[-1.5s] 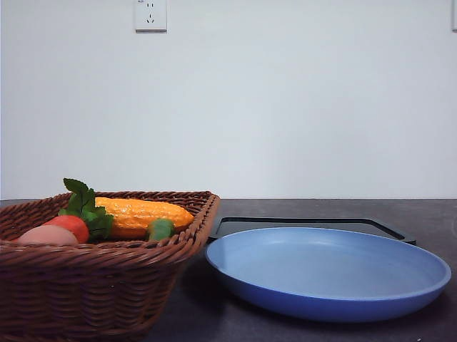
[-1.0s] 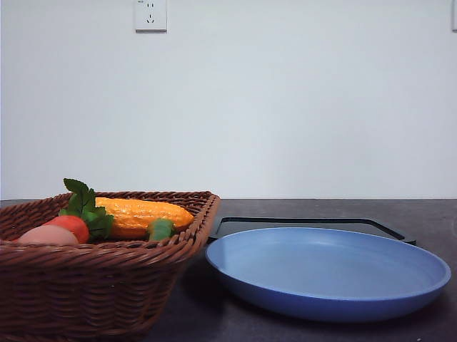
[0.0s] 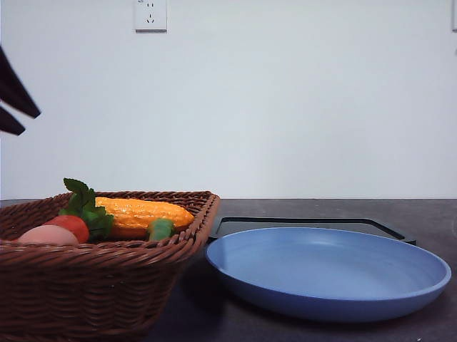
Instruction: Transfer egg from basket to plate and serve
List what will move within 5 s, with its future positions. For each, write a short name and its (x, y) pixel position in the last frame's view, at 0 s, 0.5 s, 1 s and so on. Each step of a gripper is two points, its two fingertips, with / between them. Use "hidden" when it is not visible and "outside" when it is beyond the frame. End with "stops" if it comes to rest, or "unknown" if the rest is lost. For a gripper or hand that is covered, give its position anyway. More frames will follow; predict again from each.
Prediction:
blue plate: (328, 274) (331, 274) (333, 275) (351, 218) (372, 154) (375, 118) (373, 105) (370, 107) (346, 120) (305, 144) (293, 168)
brown egg: (47, 245) (47, 245) (47, 245) (47, 245) (47, 245) (61, 246) (69, 246) (90, 195) (165, 89) (236, 113) (294, 141)
left gripper: (38, 115)/(22, 132) (45, 107)/(16, 138) (52, 100)/(11, 145) (62, 111)/(9, 152) (76, 181)/(14, 205) (92, 238)/(29, 249) (92, 253)/(43, 256) (110, 200)/(67, 204) (186, 86)/(144, 98) (260, 109)/(210, 125) (248, 84)/(195, 95)
right gripper: outside outside (418, 258)/(431, 274) (439, 207)/(446, 222) outside outside outside outside outside (383, 152)/(390, 160) (389, 164)/(396, 172)

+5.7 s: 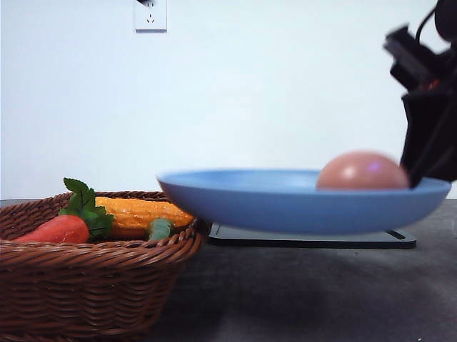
blue plate: (304, 201) (303, 208) (301, 217) stops
brown egg: (363, 182) (340, 196) (320, 211) (322, 216) (337, 215) (346, 214) stops
left gripper: (149, 5)/(100, 0) outside outside outside outside outside (48, 46)/(44, 49) (35, 75)/(31, 80) (39, 68)/(36, 73) outside outside
right gripper: (403, 191)/(411, 200) (378, 201)/(384, 208) (357, 214)/(361, 218) (349, 211)/(368, 222) (365, 139)/(378, 145) (380, 67)/(384, 69) (377, 66)/(382, 70) (372, 107)/(376, 112) stops

